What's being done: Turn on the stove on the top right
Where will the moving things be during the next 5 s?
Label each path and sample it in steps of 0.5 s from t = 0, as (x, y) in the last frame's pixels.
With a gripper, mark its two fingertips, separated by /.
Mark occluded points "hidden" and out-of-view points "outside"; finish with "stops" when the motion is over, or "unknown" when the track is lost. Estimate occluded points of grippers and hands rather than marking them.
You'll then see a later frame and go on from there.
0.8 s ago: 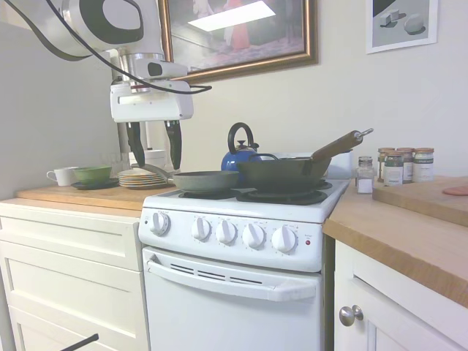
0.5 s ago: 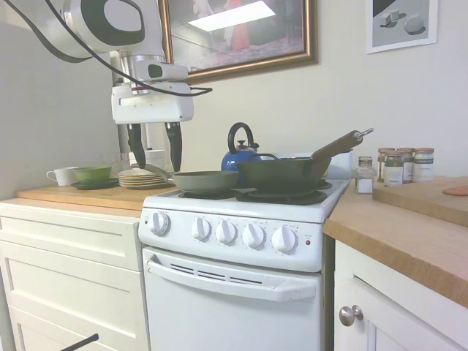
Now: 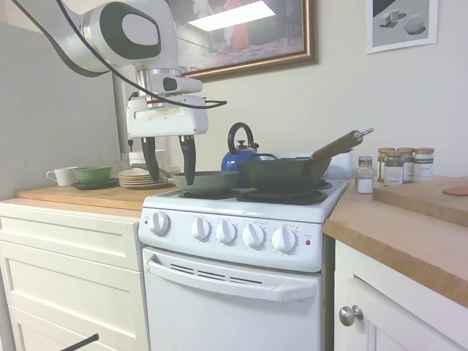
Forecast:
gripper: (189, 180)/(161, 178) (215, 200)/(186, 197) (226, 211)/(196, 207) (224, 212)/(204, 209) (222, 209)/(215, 208) (229, 214)/(222, 214) (234, 222)/(234, 222) (242, 225)/(242, 225) (248, 225)/(248, 225) stops

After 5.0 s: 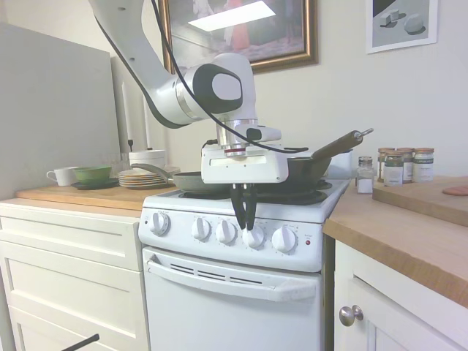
gripper: (247, 225)/(247, 225) (251, 226)/(251, 226) (253, 228)/(253, 228) (251, 226)/(251, 226) (245, 227)/(245, 227) (243, 239)/(243, 239) (245, 247)/(245, 247) (243, 250)/(243, 250) (233, 249)/(233, 249) (212, 246)/(212, 246) (201, 233)/(201, 233)

